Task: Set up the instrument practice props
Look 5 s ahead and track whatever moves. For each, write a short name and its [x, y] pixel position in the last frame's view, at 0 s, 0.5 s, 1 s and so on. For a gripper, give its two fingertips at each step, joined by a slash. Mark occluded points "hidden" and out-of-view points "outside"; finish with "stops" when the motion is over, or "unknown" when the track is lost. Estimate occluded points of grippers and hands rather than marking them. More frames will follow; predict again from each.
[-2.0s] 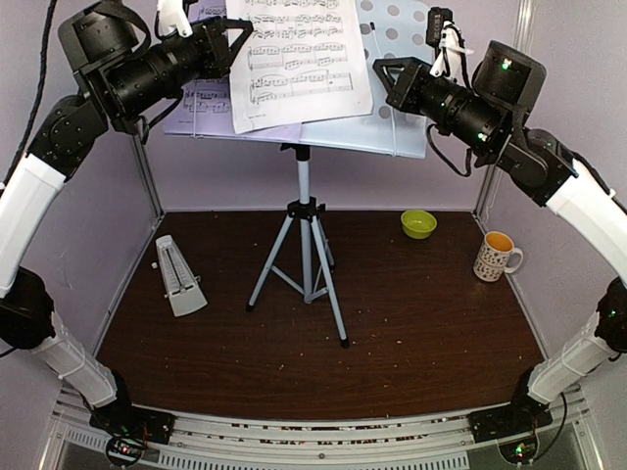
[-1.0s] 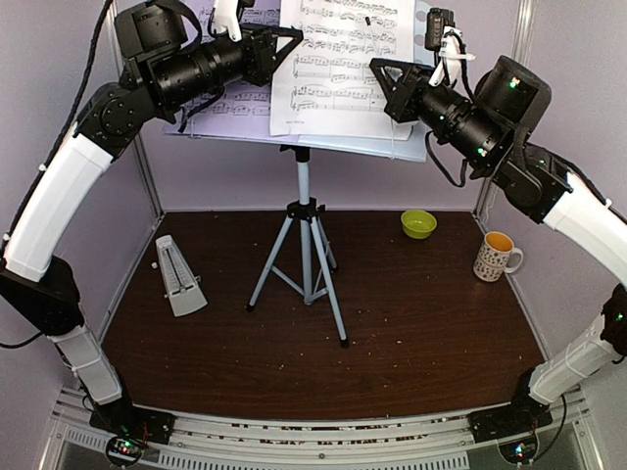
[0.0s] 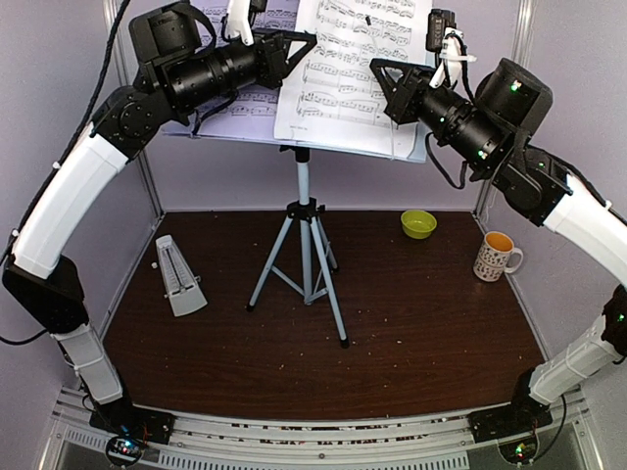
left gripper: [316, 38]/[315, 38] [324, 45]/[320, 45] [315, 38]/[303, 38] [297, 37]/[277, 36] [267, 114]/[242, 110] [236, 197]/[207, 192] [202, 243]/[172, 239] [179, 247]/[155, 244] [185, 246]/[157, 249] [182, 251]/[159, 254] [178, 264]/[157, 267]
right gripper: [370, 63]/[378, 64] [371, 63]/[379, 64] [369, 61]/[381, 62] [373, 49]/[397, 54] [388, 116]/[413, 110] [403, 190]/[430, 172] [400, 241]/[427, 219] [390, 243]/[418, 225] [388, 243]/[415, 226] stops

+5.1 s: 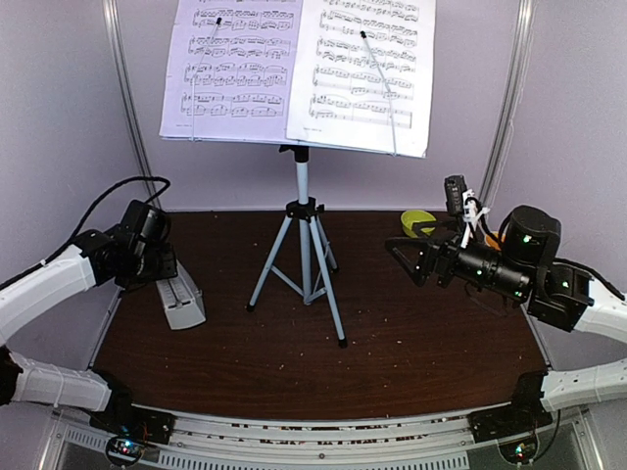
white metronome: [178, 291] [218, 315] [270, 333] [297, 336] [300, 335] [300, 335] [300, 335] [300, 335] [308, 338] [314, 342] [317, 350]
left gripper: [177, 266]/[157, 269] [218, 285]/[197, 287] [275, 300]/[254, 301] [308, 303]/[285, 303] [294, 273]/[265, 266] [250, 262]/[231, 251] [233, 270]/[216, 259] [228, 274]/[212, 264] [242, 299]/[226, 287] [264, 332]/[246, 320] [276, 362]/[258, 345]
right gripper: [385, 242]/[412, 226] [381, 246]/[409, 228] [380, 248]/[408, 229] [380, 248]/[407, 230] [370, 244]/[398, 235] [316, 279]/[342, 269] [274, 313]/[300, 302] [276, 319]/[305, 311] [295, 315]/[320, 305] [308, 312]/[331, 300] [318, 318]/[341, 300]

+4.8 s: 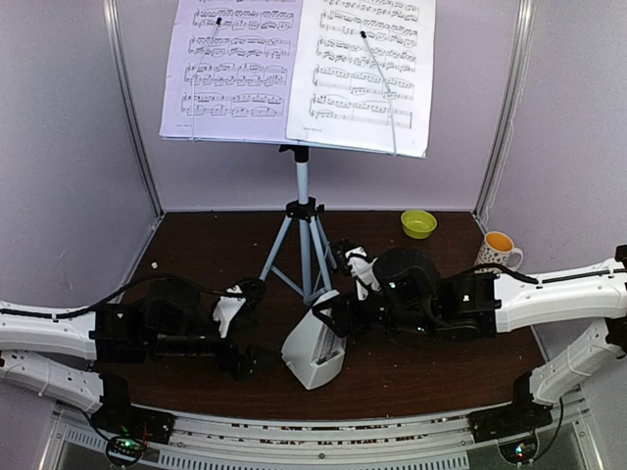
white metronome: [316, 345] [320, 355] [332, 356] [331, 349] [330, 342] [325, 332] [324, 328] [329, 318] stops
left gripper: [280, 356]/[261, 344] [274, 370]/[260, 347] [294, 395]/[291, 358] [300, 387]/[296, 356] [305, 379]/[300, 353] [297, 363]/[290, 342] [295, 359]/[290, 339] [290, 367]/[283, 333] [304, 370]/[291, 336] [312, 368]/[298, 338] [312, 365]/[299, 338]
right gripper: [312, 309]/[336, 298] [326, 327]/[346, 302] [344, 334]/[358, 299] [339, 320]/[359, 292] [334, 305]/[359, 285] [332, 294]/[357, 276] [329, 290]/[355, 273] [335, 276]/[363, 267] [338, 272]/[367, 268] stops

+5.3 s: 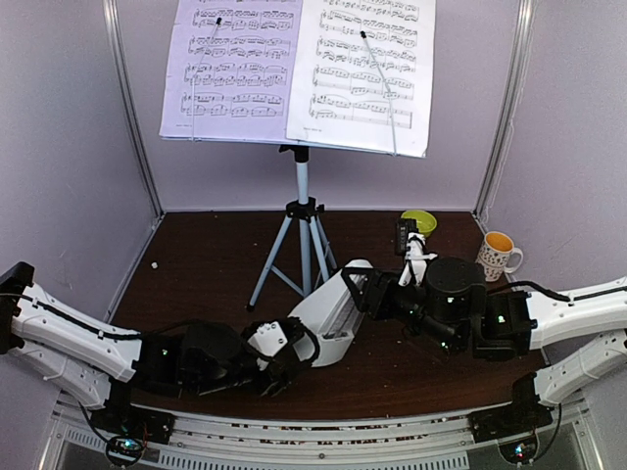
white metronome: [331, 315] [307, 334] [292, 346] [292, 349] [294, 348] [300, 345] [299, 344] [294, 344] [293, 344] [292, 334] [292, 325]
left gripper: [311, 364]/[299, 338] [269, 336]/[242, 312] [245, 323]/[215, 307] [251, 331]/[229, 321] [261, 331]/[244, 324] [279, 327]/[269, 317] [280, 320]/[266, 313] [291, 327]/[270, 322] [311, 322]/[279, 316] [314, 315]/[282, 309] [316, 309]/[285, 304]
right gripper: [342, 270]/[371, 268] [307, 293]/[336, 289] [281, 312]/[310, 306] [283, 314]/[310, 309] [300, 320]/[321, 314] [333, 347]/[345, 339] [320, 363]/[332, 350] [310, 358]/[324, 346] [325, 342]/[336, 335] [325, 339]/[335, 333] [324, 338]/[332, 332]

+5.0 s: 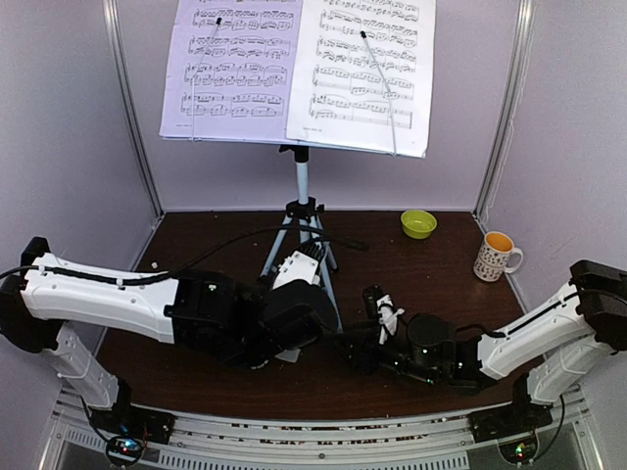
white metronome: [292, 325] hidden [290, 323] [290, 321] [291, 318] [292, 315] [288, 321] [294, 332] [298, 340] stops
left gripper: [315, 308]/[284, 304] [318, 310]/[287, 305] [311, 308]/[279, 304] [310, 307]/[279, 301] [312, 305]/[281, 298] [314, 303]/[283, 295] [307, 304]/[276, 298] [314, 315]/[283, 308] [316, 318]/[286, 311] [308, 315]/[281, 309] [304, 317]/[280, 312]
right gripper: [324, 338]/[332, 332] [320, 338]/[327, 332] [314, 337]/[319, 332] [315, 333]/[319, 329] [317, 328]/[321, 324] [319, 323]/[322, 320] [331, 322]/[335, 318] [336, 326]/[344, 321] [336, 320]/[347, 315] [321, 303]/[337, 297] [296, 295]/[314, 287]

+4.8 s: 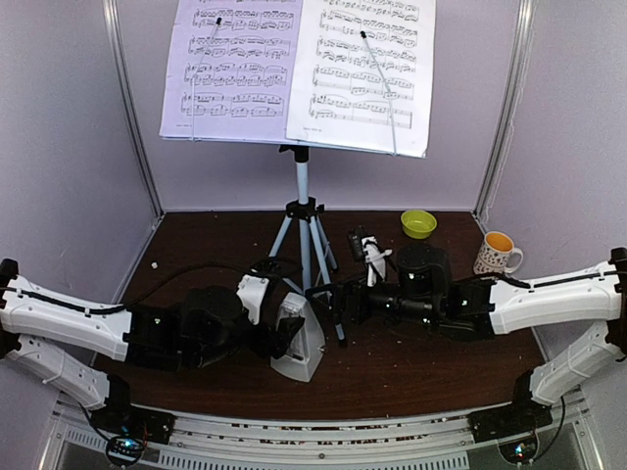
left gripper: [305, 319]/[280, 313] [304, 315]/[280, 311] [304, 314]/[283, 309] [311, 321]/[291, 308] [308, 321]/[289, 308] [303, 324]/[286, 312] [311, 324]/[294, 312] [308, 323]/[291, 312] [302, 324]/[287, 314] stops
right gripper: [305, 293]/[323, 286] [288, 297]/[305, 288] [291, 296]/[305, 286] [293, 292]/[307, 281] [291, 296]/[305, 287] [289, 295]/[302, 289] [298, 298]/[309, 293] [292, 301]/[304, 295] [289, 301]/[299, 295] stops

